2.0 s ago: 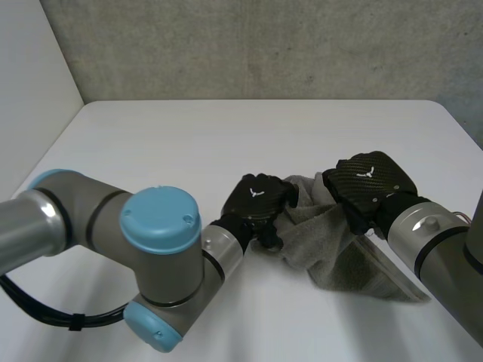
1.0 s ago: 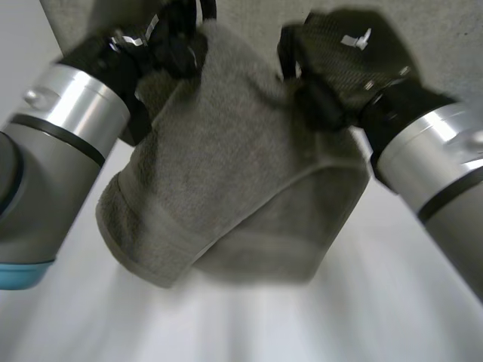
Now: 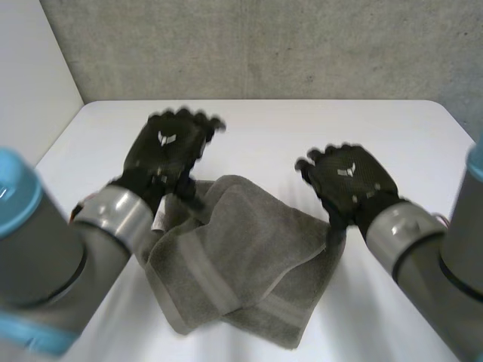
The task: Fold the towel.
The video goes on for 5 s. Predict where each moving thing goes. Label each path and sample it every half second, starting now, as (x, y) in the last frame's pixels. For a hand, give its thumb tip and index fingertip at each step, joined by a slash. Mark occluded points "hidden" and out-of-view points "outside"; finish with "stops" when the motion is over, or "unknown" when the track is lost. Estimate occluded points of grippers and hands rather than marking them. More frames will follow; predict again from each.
grey towel: (240, 258) (240, 258) (240, 258) (242, 255) (242, 254) (241, 223) (236, 161) (231, 167) (232, 201) stops
left black robot hand: (202, 209)/(223, 128) (195, 314)/(223, 248) (193, 292)/(211, 264) (186, 248)/(201, 223) (180, 238)/(195, 214) (167, 186)/(177, 162) (136, 89)/(139, 68) (120, 145)/(126, 127) (118, 196)/(129, 179) (122, 196)/(134, 179) (125, 198)/(138, 181)
right black robot hand: (333, 244)/(298, 167) (317, 337)/(272, 279) (303, 341)/(261, 299) (302, 350)/(258, 306) (304, 355)/(260, 313) (325, 281)/(288, 246) (372, 145)/(347, 119) (360, 191)/(331, 162) (364, 230)/(337, 204) (363, 232)/(342, 197) (356, 236)/(336, 195)

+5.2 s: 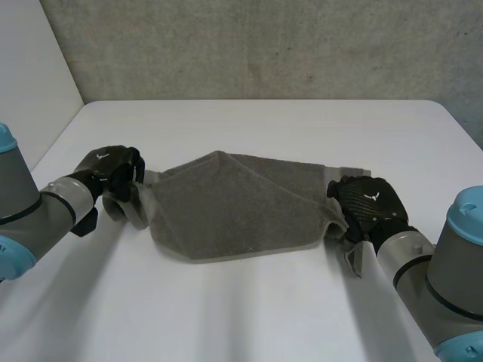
grey towel: (235, 204) (235, 204) (256, 180) (261, 135) (246, 75) (246, 120) (247, 165) (246, 187) stops
left black robot hand: (126, 199)/(140, 182) (123, 194)/(136, 176) (112, 145)/(119, 126) (90, 87)/(98, 74) (70, 32)/(80, 26) (84, 99)/(95, 89) (98, 166)/(110, 153) (103, 197)/(116, 162) (106, 234)/(124, 192) (114, 254)/(140, 213) (126, 247)/(157, 198)
right black robot hand: (352, 239)/(331, 196) (346, 244)/(335, 220) (386, 153)/(369, 129) (402, 145)/(380, 123) outside outside (374, 228)/(359, 205) (374, 230)/(358, 206) (374, 234)/(356, 206) (374, 236)/(354, 208) (372, 239)/(352, 210)

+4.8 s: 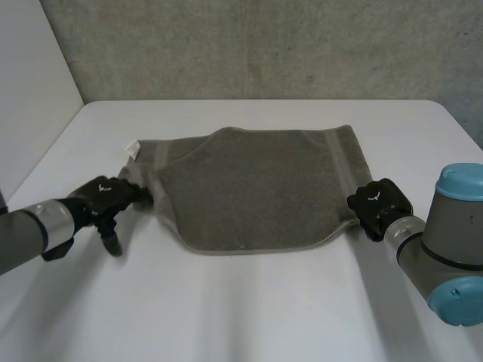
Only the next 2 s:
left black robot hand: (117, 253)/(149, 203) (139, 238)/(169, 191) (148, 229)/(173, 191) (149, 219)/(169, 191) (146, 208)/(163, 188)

